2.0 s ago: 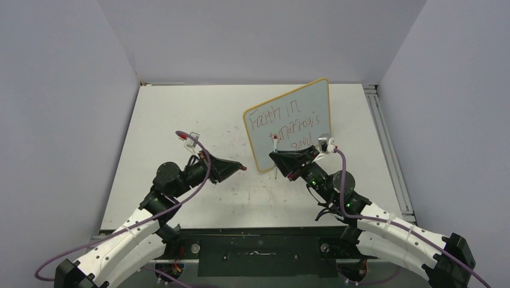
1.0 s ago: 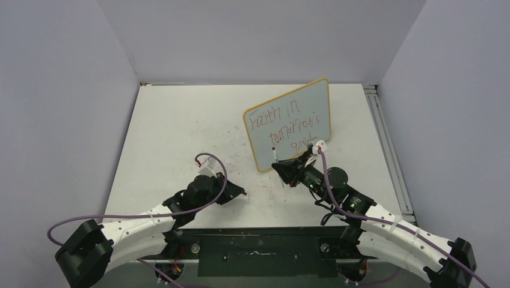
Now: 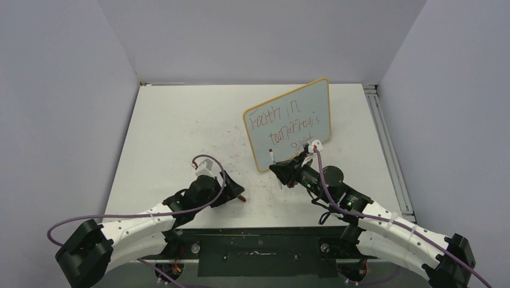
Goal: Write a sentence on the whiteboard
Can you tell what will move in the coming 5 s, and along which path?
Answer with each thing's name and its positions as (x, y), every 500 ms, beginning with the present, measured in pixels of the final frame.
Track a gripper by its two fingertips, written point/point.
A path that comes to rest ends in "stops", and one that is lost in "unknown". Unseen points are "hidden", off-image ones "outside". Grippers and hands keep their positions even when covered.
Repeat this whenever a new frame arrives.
white marker pen: (276, 169) (275, 162) (273, 162) (270, 162) (267, 168) (266, 178) (267, 179) (274, 178) (291, 169) stops
robot's left gripper: (227, 195)/(243, 188) (252, 169)/(266, 179) (270, 170)/(280, 179) (272, 175)/(273, 176) (256, 185)/(257, 186) (254, 194)/(254, 196) (254, 197)/(254, 199) (248, 185)/(254, 205) (238, 192)/(242, 209) (241, 194)/(244, 205) (247, 195)/(248, 200)
robot's right gripper: (270, 166)/(273, 164) (270, 158)/(272, 157) (267, 157)/(270, 156) (268, 161)/(275, 158) (283, 152)/(297, 144) (270, 186)/(273, 179) (265, 191)/(267, 187) (278, 175)/(280, 174) (297, 162)/(299, 161) (296, 169)/(298, 168) (296, 169)/(298, 168)

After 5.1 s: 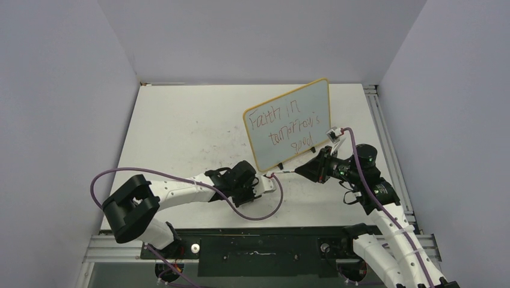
white marker pen: (292, 171) (292, 172) (296, 171) (300, 170) (291, 181) (281, 190) (281, 189) (279, 189) (278, 190) stops
robot's right gripper: (296, 169)/(298, 168) (296, 169)/(298, 168) (299, 170)/(301, 169) (307, 167)/(310, 166) (293, 178)/(295, 177) (285, 186)/(286, 185) (284, 185)/(285, 183) (282, 185)/(283, 184) (282, 186)/(283, 185) stops

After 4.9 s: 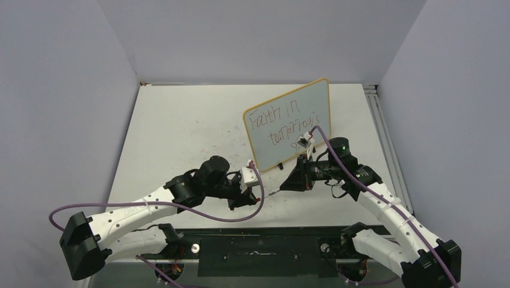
white marker pen: (277, 192) (272, 194) (268, 195) (267, 191) (269, 177) (271, 169) (272, 167) (272, 166) (271, 163) (275, 178) (281, 194)
red marker cap: (256, 200) (255, 200) (254, 200) (251, 196) (250, 179) (252, 169) (252, 167) (253, 166) (252, 162) (261, 177) (279, 180)
robot's left gripper: (256, 199)/(256, 201) (257, 197)/(257, 199) (254, 199)/(255, 201) (251, 179)/(256, 194) (241, 157)/(252, 164) (248, 161)/(253, 164) (252, 164)/(252, 164) (253, 162)/(253, 163) (254, 157)/(254, 158) (221, 150)/(236, 155) (188, 148)/(211, 151)
robot's right gripper: (280, 188)/(281, 186) (275, 190)/(276, 188) (271, 192)/(272, 190) (270, 192)/(271, 191) (276, 175)/(276, 173) (279, 167)/(279, 165) (279, 167)/(279, 165) (279, 166)/(279, 164) (277, 163)/(277, 161) (278, 172)/(280, 171) (279, 193)/(289, 191)

